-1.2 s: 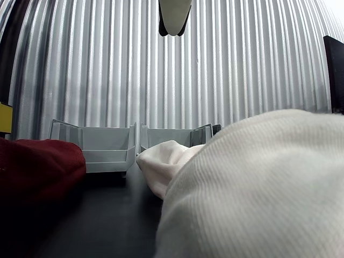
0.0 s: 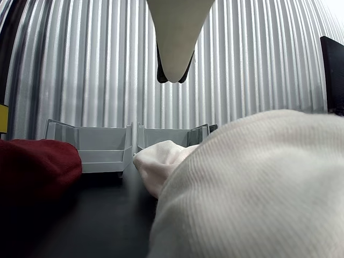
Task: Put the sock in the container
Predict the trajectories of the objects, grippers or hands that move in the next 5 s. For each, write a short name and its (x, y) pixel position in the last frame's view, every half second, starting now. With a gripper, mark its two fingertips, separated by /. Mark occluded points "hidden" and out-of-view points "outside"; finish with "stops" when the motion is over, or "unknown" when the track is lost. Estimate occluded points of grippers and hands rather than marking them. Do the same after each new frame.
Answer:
dark red sock: (33, 169) (60, 168) (91, 166) (130, 166) (159, 166) (174, 166) (172, 167) (173, 170) (177, 147) (175, 86) (176, 86)
white robot gripper: (174, 82)/(171, 82) outside outside (180, 89)/(171, 90) (180, 115)/(172, 116) (180, 135)/(165, 134) (180, 146)/(149, 135) (181, 161)/(152, 146) (181, 136)/(167, 131) (180, 75)/(170, 74) (177, 79)/(170, 78)

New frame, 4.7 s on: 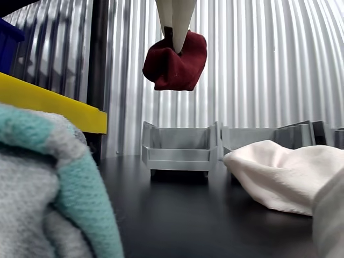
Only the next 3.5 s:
dark red sock: (176, 62) (176, 101) (171, 141) (168, 145) (161, 145) (153, 146) (126, 146) (92, 146)
white robot gripper: (178, 54)/(170, 53) (176, 95)/(170, 94) (174, 107)/(163, 98) (175, 70)/(157, 60) outside outside outside outside

